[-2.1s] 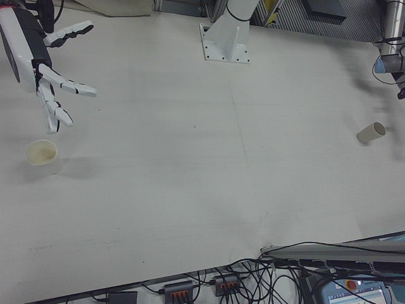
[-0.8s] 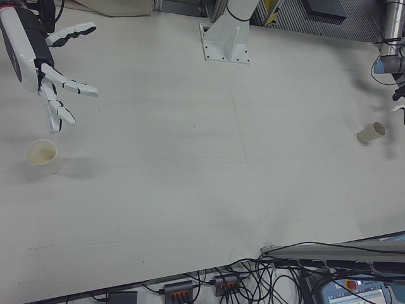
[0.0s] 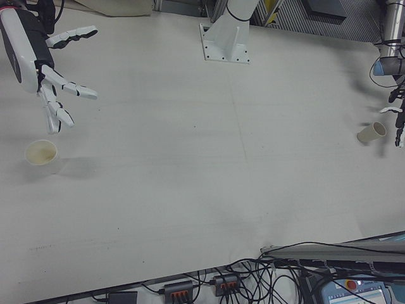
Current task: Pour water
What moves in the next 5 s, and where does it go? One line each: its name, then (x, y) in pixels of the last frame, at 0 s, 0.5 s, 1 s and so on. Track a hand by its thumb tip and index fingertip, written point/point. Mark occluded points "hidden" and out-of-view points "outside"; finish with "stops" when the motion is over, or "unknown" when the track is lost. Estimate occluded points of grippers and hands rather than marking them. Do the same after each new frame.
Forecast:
beige paper cup: (371, 132) (371, 132) (371, 132) (371, 132) (371, 132) (371, 132) (371, 131) (371, 130) (373, 127) (374, 124) (374, 122)
left robot hand: (97, 30)/(97, 96) (97, 30)/(98, 97) (98, 30)/(99, 97) (98, 29)/(100, 98) (98, 29)/(100, 98) (97, 29)/(100, 98) (92, 42)/(87, 109) (86, 57)/(73, 122) (48, 87)/(33, 138) (24, 111)/(12, 153) (27, 126)/(15, 165)
right robot hand: (380, 112)/(397, 143) (386, 112)/(401, 142) (392, 112)/(404, 141) (385, 114)/(397, 143) (376, 117)/(389, 145) (368, 121)/(380, 148) (365, 122)/(376, 142) (363, 123)/(373, 135) (363, 121)/(373, 130) (364, 118)/(375, 128) (365, 116)/(376, 126)

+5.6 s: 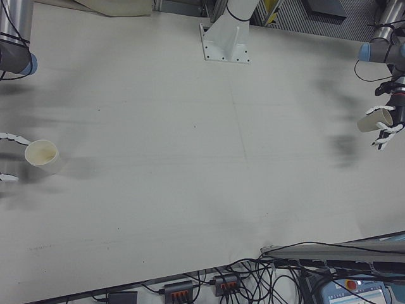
white paper cup: (44, 156) (63, 159) (78, 149) (112, 130) (171, 110) (222, 106) (268, 113) (301, 118) (293, 115) (272, 112) (173, 110)
beige paper cup: (375, 120) (376, 121) (376, 120) (358, 119) (318, 119) (310, 119) (326, 120) (337, 120) (328, 114) (328, 110) (372, 112)
left robot hand: (30, 143)/(18, 179) (57, 145)/(63, 174) (79, 134)/(89, 160) (115, 112)/(126, 140) (172, 87)/(192, 122) (227, 82)/(250, 115) (282, 93)/(303, 116) (321, 100)/(341, 116) (312, 96)/(330, 114) (289, 93)/(306, 114) (188, 92)/(201, 122)
right robot hand: (366, 114)/(377, 124) (366, 114)/(377, 124) (366, 113)/(378, 123) (349, 111)/(359, 122) (309, 110)/(314, 121) (304, 108)/(305, 123) (324, 107)/(322, 127) (336, 105)/(333, 128) (328, 101)/(325, 123) (320, 98)/(318, 118) outside

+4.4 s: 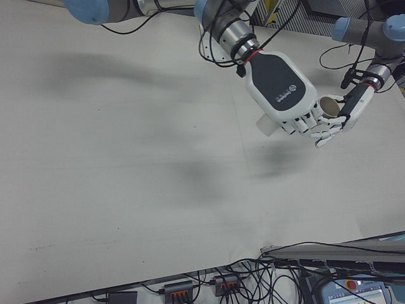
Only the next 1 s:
white paper cup: (287, 112) (188, 110) (102, 108)
beige paper cup: (321, 110) (366, 111) (404, 113)
left robot hand: (304, 93)/(321, 113) (202, 92)/(217, 121) (115, 91)/(126, 129)

